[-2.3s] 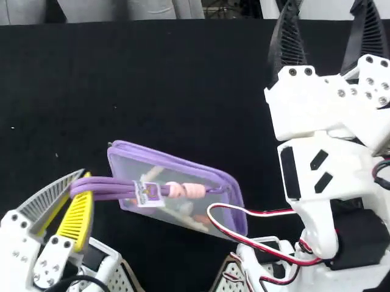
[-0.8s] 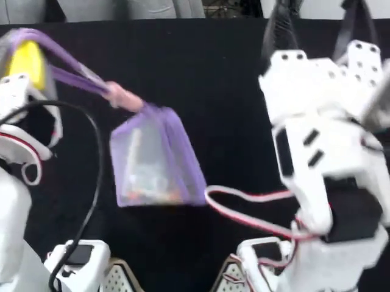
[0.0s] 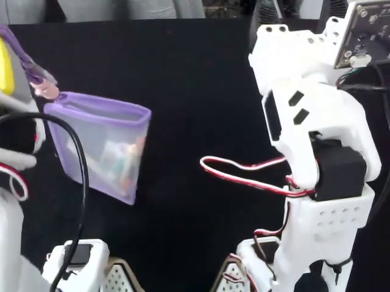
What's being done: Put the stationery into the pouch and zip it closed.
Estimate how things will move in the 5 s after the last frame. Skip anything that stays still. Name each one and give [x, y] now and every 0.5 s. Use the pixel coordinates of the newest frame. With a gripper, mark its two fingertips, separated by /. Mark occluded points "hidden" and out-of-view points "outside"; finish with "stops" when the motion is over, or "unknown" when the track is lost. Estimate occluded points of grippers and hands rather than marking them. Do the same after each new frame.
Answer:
purple mesh zipper pouch: [101, 145] [93, 140] [86, 134] [79, 129] [100, 151] [121, 173] [141, 161] [141, 162] [139, 164] [140, 164] [142, 163]
left gripper: [0, 29]/[0, 34] [23, 31]/[26, 37] [46, 33]/[53, 39] [68, 35]/[79, 41] [88, 44]/[98, 52] [108, 52]/[117, 63] [98, 31]/[108, 42] [96, 26]/[107, 37] [96, 25]/[107, 36] stops
right gripper: [264, 0]/[337, 0] [264, 0]/[336, 0] [263, 0]/[336, 0] [262, 0]/[335, 0] [264, 0]/[337, 0] [267, 0]/[339, 0] [205, 105]/[258, 75] [165, 157]/[204, 125] [148, 180]/[181, 145] [135, 180]/[168, 147] [131, 176]/[165, 147]

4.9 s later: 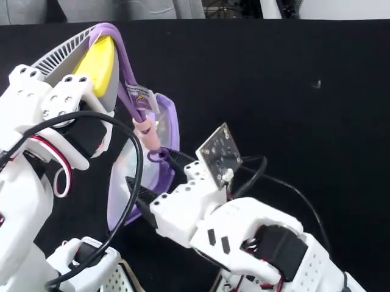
purple mesh zipper pouch: [143, 163] [142, 163] [133, 165] [134, 164] [135, 163] [139, 164] [146, 168] [134, 168] [90, 162] [88, 160] [110, 159]
left gripper: [99, 24]/[110, 35] [98, 24]/[108, 35] [97, 21]/[108, 33] [97, 21]/[108, 33] [97, 21]/[108, 33] [94, 20]/[105, 32] [77, 15]/[89, 25] [52, 13]/[62, 21] [15, 15]/[18, 21] [0, 9]/[0, 15] [6, 0]/[10, 5]
right gripper: [126, 177]/[158, 147] [155, 172]/[192, 150] [144, 168]/[183, 151] [132, 174]/[170, 154] [122, 179]/[161, 160] [133, 169]/[169, 153] [151, 174]/[174, 157] [156, 176]/[171, 158] [140, 174]/[157, 155] [140, 171]/[158, 148] [151, 165]/[172, 136]

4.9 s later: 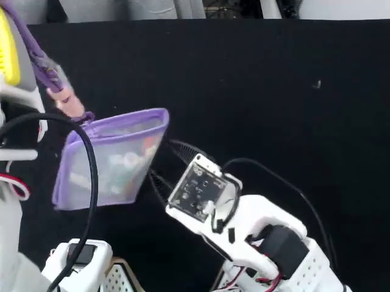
purple mesh zipper pouch: [108, 161] [105, 136] [85, 116] [135, 139] [162, 132] [157, 130] [153, 132] [149, 134] [147, 136] [141, 135] [135, 119]
left gripper: [0, 0]/[0, 7] [23, 0]/[35, 0] [63, 1]/[76, 5] [166, 1]/[178, 11] [182, 0]/[193, 2] [164, 0]/[176, 0] [146, 0]/[159, 5] [133, 1]/[145, 12] [128, 9]/[141, 20] [121, 21]/[134, 31] [101, 38]/[114, 49]
right gripper: [149, 169]/[168, 141] [164, 151]/[192, 124] [177, 139]/[209, 117] [209, 127]/[246, 111] [225, 128]/[266, 113] [199, 133]/[236, 116] [180, 133]/[215, 118] [166, 134]/[199, 118] [157, 134]/[190, 117] [145, 125]/[175, 111] [137, 111]/[157, 103]

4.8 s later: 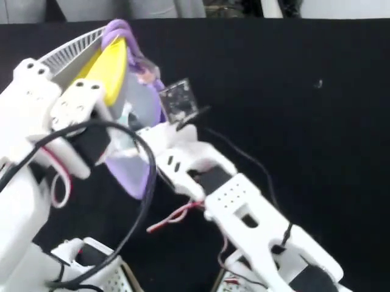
purple mesh zipper pouch: [132, 131] [131, 134] [124, 149] [119, 148] [117, 150] [119, 152] [143, 157] [160, 151] [169, 150] [184, 160] [205, 171]
left gripper: [110, 26]/[122, 36] [50, 48]/[57, 57] [0, 74]/[0, 80] [0, 96]/[0, 98] [0, 97]/[0, 97] [0, 103]/[0, 103] [25, 104]/[30, 106] [55, 113]/[62, 115] [69, 118]/[76, 120] [66, 112]/[74, 115] [62, 104]/[69, 106]
right gripper: [130, 114]/[155, 103] [132, 132]/[150, 124] [128, 156]/[141, 145] [128, 164]/[136, 149] [128, 167]/[134, 152] [130, 169]/[136, 155] [147, 163]/[155, 152] [161, 154]/[169, 146] [169, 150]/[177, 141] [179, 149]/[186, 142] [192, 148]/[197, 144]

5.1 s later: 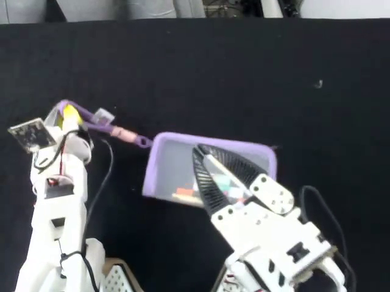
purple mesh zipper pouch: [209, 173] [183, 156] [192, 149] [218, 149] [224, 155] [218, 169] [203, 181] [196, 188] [186, 185] [190, 179] [212, 175]
left gripper: [62, 102]/[68, 105] [91, 46]/[99, 50] [134, 13]/[145, 16] [192, 2]/[203, 5] [255, 19]/[262, 35] [261, 67]/[265, 84] [283, 88]/[286, 104] [286, 83]/[289, 100] [286, 82]/[289, 99] [242, 58]/[248, 72] [135, 13]/[148, 21]
right gripper: [194, 148]/[199, 144] [205, 129]/[210, 126] [224, 118]/[230, 115] [250, 113]/[256, 111] [280, 119]/[295, 117] [271, 162]/[311, 149] [229, 187]/[260, 159] [195, 207]/[226, 177] [178, 201]/[199, 178] [183, 194]/[197, 177] [214, 187]/[226, 173]

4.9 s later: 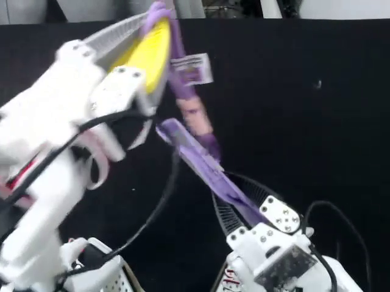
purple mesh zipper pouch: [210, 173] [219, 179] [213, 177] [207, 175] [206, 175] [205, 175] [197, 163] [186, 149] [163, 127] [138, 123] [153, 119]
left gripper: [154, 10]/[166, 18] [60, 23]/[73, 30] [44, 15]/[56, 22] [29, 7]/[39, 13] [14, 1]/[25, 6] [3, 0]/[13, 2] [14, 18]/[22, 21] [29, 41]/[37, 44] [58, 66]/[89, 61] [67, 68]/[103, 68] [90, 97]/[121, 97]
right gripper: [213, 186]/[224, 172] [219, 193]/[232, 178] [227, 199]/[240, 184] [235, 204]/[249, 190] [235, 204]/[248, 190] [234, 202]/[246, 190] [216, 180]/[227, 168] [193, 152]/[203, 142] [168, 127]/[177, 119] [168, 130]/[205, 103] [233, 112]/[282, 92]

